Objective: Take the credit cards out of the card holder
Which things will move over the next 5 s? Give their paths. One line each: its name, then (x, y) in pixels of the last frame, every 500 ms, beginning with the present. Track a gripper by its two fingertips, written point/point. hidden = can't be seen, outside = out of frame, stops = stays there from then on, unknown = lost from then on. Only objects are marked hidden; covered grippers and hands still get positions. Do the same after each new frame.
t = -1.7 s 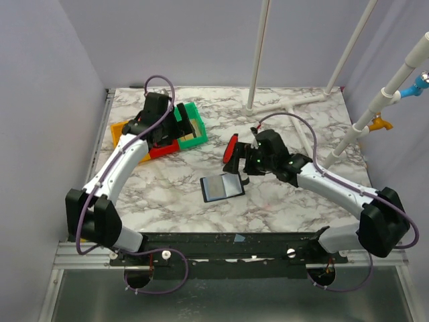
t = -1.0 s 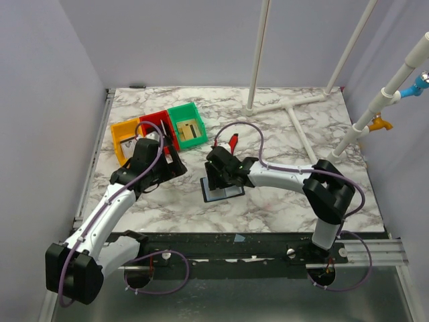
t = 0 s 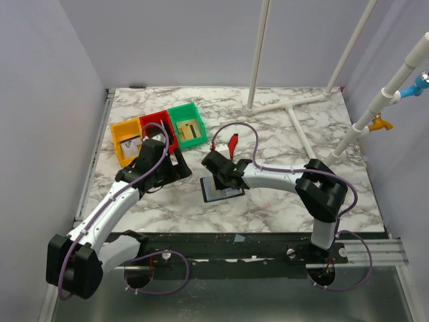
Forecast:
robot's left gripper: (171, 179)/(191, 172) (178, 182)/(197, 176) (193, 183)/(200, 181) (210, 178)/(210, 178) (219, 180)/(219, 180) (228, 179)/(228, 179) (234, 181)/(234, 181) (228, 170)/(228, 170) (209, 181)/(209, 181) (208, 182)/(208, 182) (210, 185)/(210, 185)
robot's right gripper: (219, 184)/(223, 182) (223, 181)/(224, 181) (225, 182)/(226, 182) (225, 182)/(226, 182) (224, 182)/(227, 182) (233, 170)/(239, 170) (238, 172)/(244, 172) (233, 174)/(240, 174) (224, 179)/(229, 179) (222, 181)/(227, 181) (223, 182)/(227, 182)

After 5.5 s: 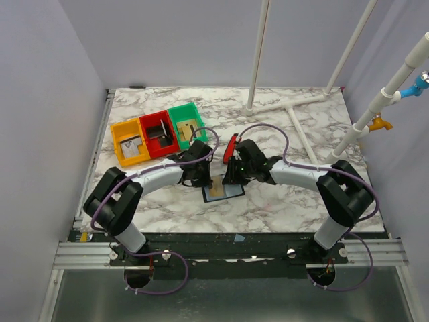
gold credit card: (217, 187) (215, 187) (215, 187) (215, 187) (216, 186) (219, 186) (220, 186) (222, 186) (223, 185) stops

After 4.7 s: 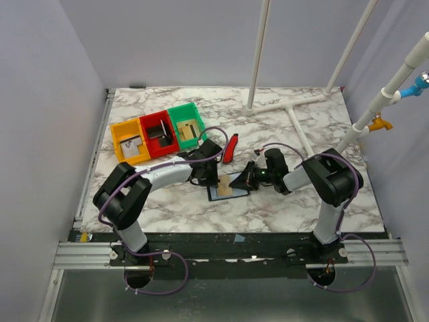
gold credit card: (225, 185) (227, 185) (229, 185) (231, 185) (234, 184) (236, 183) (236, 181) (235, 178) (231, 170) (230, 168) (229, 166)
robot's left gripper: (217, 185)/(217, 185) (216, 185)/(216, 185) (216, 185)/(216, 185) (216, 184)/(216, 184) (215, 185)/(215, 185) (214, 185)/(214, 185) (210, 183)/(216, 183) (209, 175)/(227, 171) (217, 174)/(232, 167) (228, 168)/(231, 166) (231, 165)/(231, 165)
robot's right gripper: (230, 185)/(231, 185) (232, 185)/(232, 185) (234, 184)/(234, 184) (238, 184)/(238, 184) (241, 182)/(241, 182) (243, 181)/(243, 181) (242, 179)/(242, 179) (241, 176)/(241, 176) (238, 168)/(238, 168) (237, 164)/(237, 164) (236, 159)/(238, 170)

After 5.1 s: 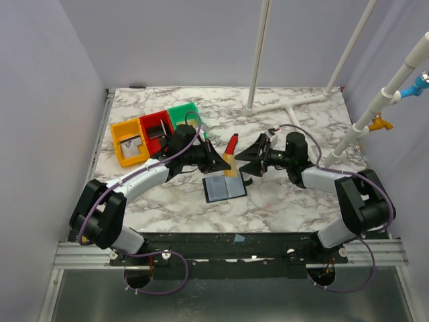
gold credit card: (229, 166) (213, 152) (194, 134) (186, 127) (187, 128) stops
robot's left gripper: (230, 166)/(230, 166) (214, 154)/(214, 154) (193, 124)/(193, 124) (192, 114)/(192, 114) (191, 125)/(191, 125) (187, 123)/(197, 118) (182, 113)/(195, 106) (182, 138)/(197, 132) (204, 179)/(213, 178) (214, 182)/(214, 182) (214, 188)/(214, 188)
robot's right gripper: (236, 157)/(240, 169) (237, 157)/(246, 167) (239, 159)/(248, 168) (241, 160)/(250, 169) (241, 161)/(251, 169) (241, 160)/(251, 169) (241, 161)/(251, 169) (241, 162)/(252, 170) (236, 167)/(248, 174) stops

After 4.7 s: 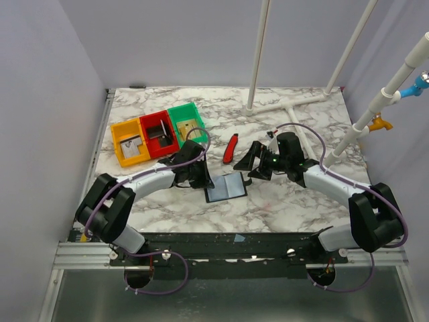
robot's left gripper: (214, 186)/(214, 186) (216, 188)/(216, 188) (221, 186)/(221, 186) (222, 186)/(222, 186) (222, 186)/(222, 186) (222, 186)/(222, 186) (220, 186)/(220, 186) (218, 183)/(218, 183) (219, 184)/(219, 184) (223, 185)/(223, 185) (231, 183)/(231, 183)
robot's right gripper: (234, 168)/(247, 175) (234, 168)/(248, 175) (232, 171)/(246, 177) (226, 179)/(233, 180) (224, 183)/(231, 183) (227, 182)/(230, 183) (229, 183)/(229, 183) (228, 183)/(228, 183) (228, 183)/(228, 183) (227, 179)/(236, 179) (241, 167)/(252, 168)

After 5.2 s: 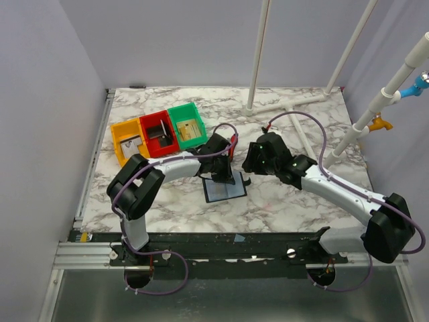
silver credit card: (217, 189) (217, 189) (218, 188) (219, 187) (219, 187) (219, 187) (221, 186) (223, 186) (225, 185) stops
robot's left gripper: (234, 182)/(234, 182) (237, 184)/(237, 184) (223, 179)/(223, 179) (214, 184)/(214, 184) (212, 187)/(212, 187) (212, 188)/(212, 188) (214, 186)/(214, 186) (217, 186)/(217, 186) (219, 186)/(219, 186) (221, 185)/(221, 185) (223, 185)/(223, 185)
robot's right gripper: (244, 165)/(255, 166) (245, 166)/(256, 167) (235, 172)/(246, 172) (225, 179)/(235, 179) (223, 181)/(233, 181) (223, 181)/(232, 182) (221, 181)/(230, 182) (226, 184)/(234, 185) (228, 182)/(235, 184) (230, 181)/(236, 184) (233, 182)/(236, 184)

